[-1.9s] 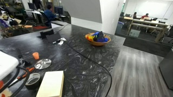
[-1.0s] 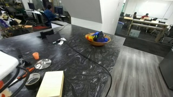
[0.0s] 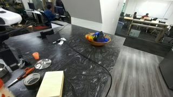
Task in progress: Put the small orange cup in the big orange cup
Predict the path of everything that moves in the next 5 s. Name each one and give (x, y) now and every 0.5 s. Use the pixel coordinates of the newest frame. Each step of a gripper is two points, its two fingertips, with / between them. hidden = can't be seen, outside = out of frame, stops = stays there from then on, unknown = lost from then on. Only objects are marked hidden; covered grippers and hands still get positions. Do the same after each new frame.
gripper: (16, 69)/(8, 60) (17, 68)/(9, 59) (23, 66)/(14, 58) (40, 53)/(31, 49) (41, 53)/(32, 49) (41, 53)/(31, 50) (40, 51)/(30, 50) (40, 51)/(30, 49) (40, 51)/(30, 49) stops

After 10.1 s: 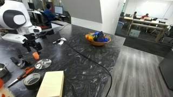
gripper: (39, 54)/(30, 52) (40, 54)/(31, 52) (40, 54)/(31, 52) (40, 54)/(31, 52) (40, 54)/(31, 52) (40, 54)/(31, 52) (40, 54)/(31, 52) (42, 58)/(33, 56) (44, 55)/(36, 52) stops

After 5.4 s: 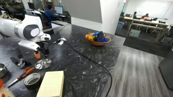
small orange cup: (37, 55) (39, 55) (41, 54) (37, 51) (30, 50) (20, 53) hidden hidden hidden hidden hidden
gripper: (46, 58)/(38, 55) (44, 57)/(40, 55) (43, 54)/(42, 54) (40, 52)/(40, 51) (32, 48)/(32, 48) (24, 52)/(23, 52) (7, 59)/(7, 59) outside outside outside outside

